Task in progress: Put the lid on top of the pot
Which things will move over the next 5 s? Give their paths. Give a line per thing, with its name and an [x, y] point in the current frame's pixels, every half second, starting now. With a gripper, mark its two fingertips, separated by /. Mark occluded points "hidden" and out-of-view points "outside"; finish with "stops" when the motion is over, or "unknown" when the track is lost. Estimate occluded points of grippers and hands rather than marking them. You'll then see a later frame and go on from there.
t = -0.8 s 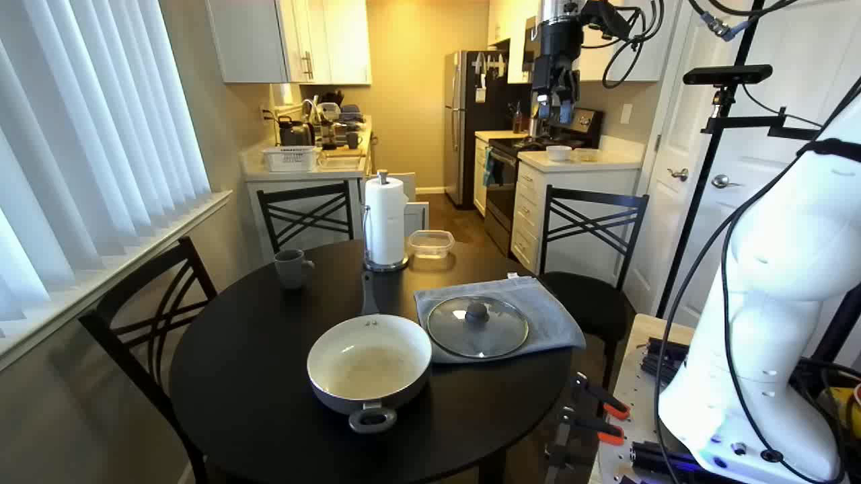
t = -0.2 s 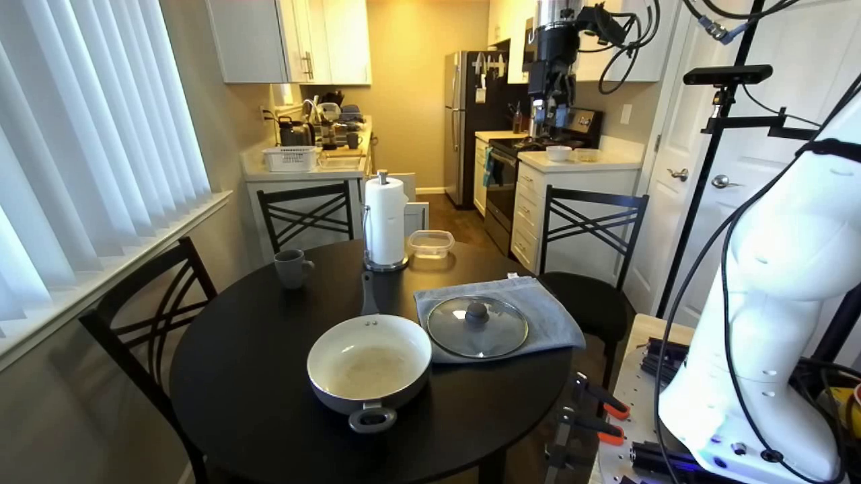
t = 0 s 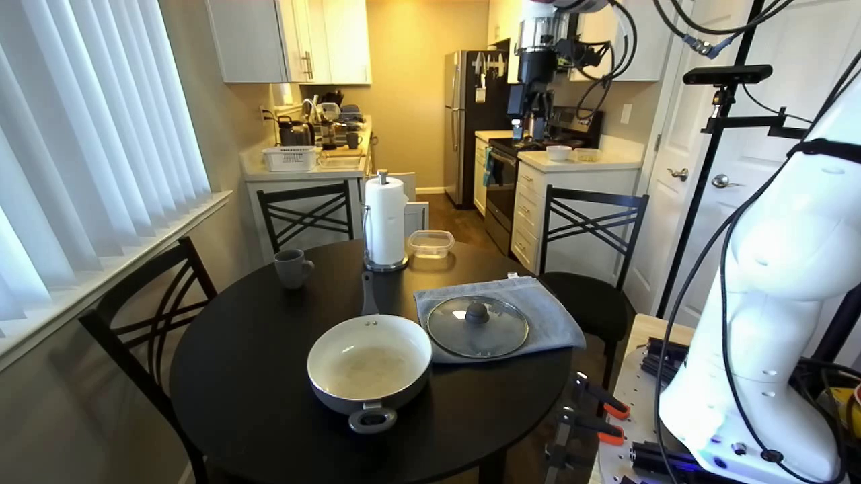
gripper: [538, 140]/[519, 141] [479, 157]/[461, 166] [463, 195]/[446, 209] [461, 189]/[444, 203] [457, 210]/[440, 223] [464, 238]/[445, 252] [477, 286]/[460, 302] [483, 301]/[465, 317] [487, 303]/[467, 316] [484, 307]/[466, 317] [482, 310]/[469, 317]

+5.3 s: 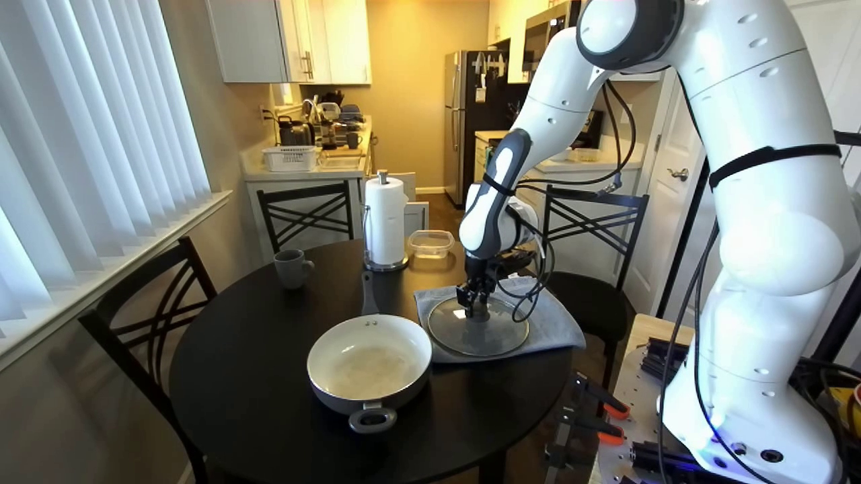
glass lid with gray knob: [478, 324] [474, 298] [457, 296] [418, 309] [398, 333] [382, 345] [376, 347] [372, 348] stops
gripper: [482, 309]/[469, 316] [478, 279]/[466, 287] [457, 277]/[448, 288] [416, 289]/[410, 303] [396, 311]/[391, 327] [379, 322]/[376, 339] [368, 328]/[366, 343] [369, 325]/[367, 339] [366, 326]/[365, 340] [367, 325]/[366, 344] [358, 315]/[357, 341]

